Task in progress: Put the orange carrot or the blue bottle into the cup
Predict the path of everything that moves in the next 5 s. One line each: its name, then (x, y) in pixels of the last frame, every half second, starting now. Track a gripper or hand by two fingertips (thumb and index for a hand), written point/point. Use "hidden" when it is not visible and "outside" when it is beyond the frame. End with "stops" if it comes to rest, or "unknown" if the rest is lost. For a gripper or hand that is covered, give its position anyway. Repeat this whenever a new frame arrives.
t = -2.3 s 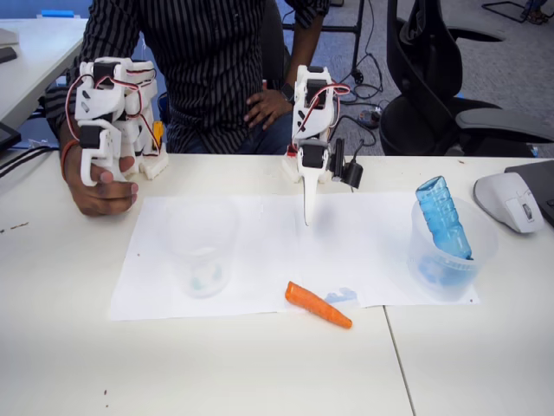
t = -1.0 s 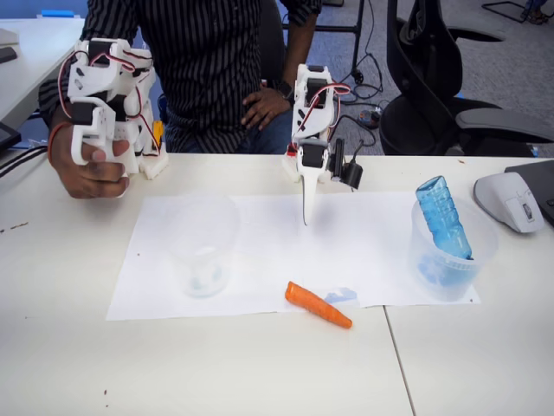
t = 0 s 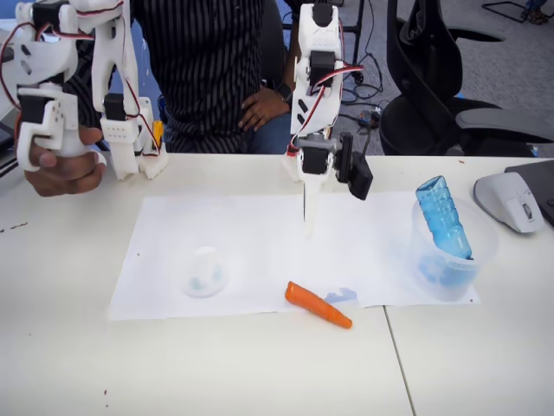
robot gripper: (308, 237)/(306, 234) (305, 250)/(307, 244) (300, 264)/(308, 247) (295, 283)/(308, 256) (294, 300)/(307, 270) (293, 309)/(306, 280) (293, 315)/(306, 286) (294, 326)/(306, 294) (295, 329)/(306, 296) (297, 321)/(306, 295) (300, 311)/(306, 294)
hand on the left: (100, 133)/(48, 159) (90, 137)/(25, 168) (85, 148)/(12, 184) (85, 169)/(15, 211) (85, 186)/(18, 234) (87, 198)/(22, 250) (85, 206)/(22, 260) (84, 217)/(24, 274) (84, 222)/(29, 277) (85, 218)/(40, 268) (87, 214)/(52, 258)

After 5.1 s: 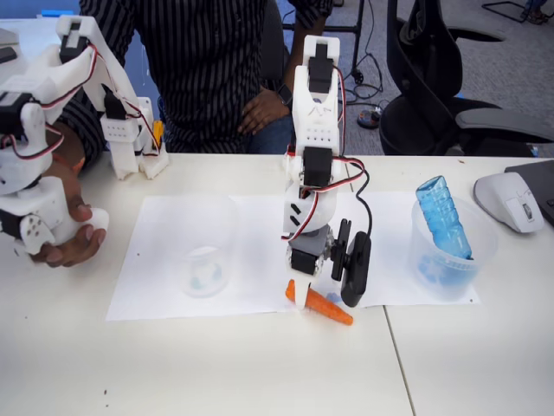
orange carrot: (317, 302) (317, 291) (321, 257) (289, 220) (247, 182) (221, 169) (214, 177) (202, 200) (201, 254) stops
clear plastic cup: (200, 243) (200, 243) (200, 243) (200, 243) (200, 243) (200, 243) (200, 243) (198, 242) (191, 238) stops
robot gripper: (300, 309)/(306, 294) (300, 299)/(306, 283) (303, 265)/(308, 251) (270, 224)/(278, 212) (228, 182)/(240, 173) (201, 166)/(215, 160) (194, 174)/(209, 167) (180, 181)/(197, 173) (172, 187)/(189, 182) (172, 175)/(189, 173) (177, 155)/(190, 156)
hand on the left: (87, 213)/(55, 256) (78, 166)/(41, 195) (75, 108)/(35, 126) (52, 97)/(22, 107) (25, 98)/(8, 100) (5, 101)/(0, 103) outside outside outside outside outside

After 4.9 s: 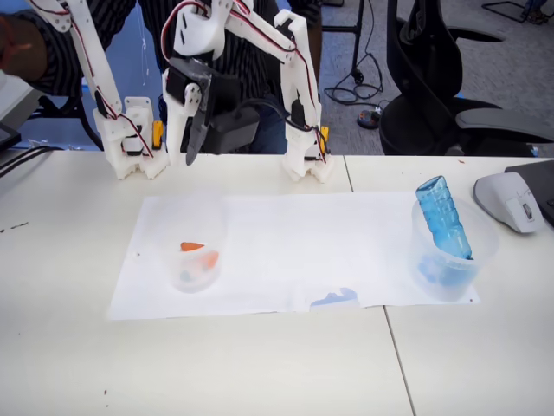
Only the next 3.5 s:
robot gripper: (172, 166)/(189, 166) (210, 118)/(214, 122) (266, 100)/(268, 104) (302, 128)/(302, 130) (311, 177)/(311, 180) (310, 212)/(310, 214) (309, 224)/(309, 225) (310, 224)/(310, 225)
hand on the left: outside (30, 41)/(11, 36) (78, 19)/(46, 14) (106, 57)/(81, 53) (119, 110)/(98, 112) (127, 142)/(109, 148) (133, 158)/(115, 166) (135, 165)/(116, 168)

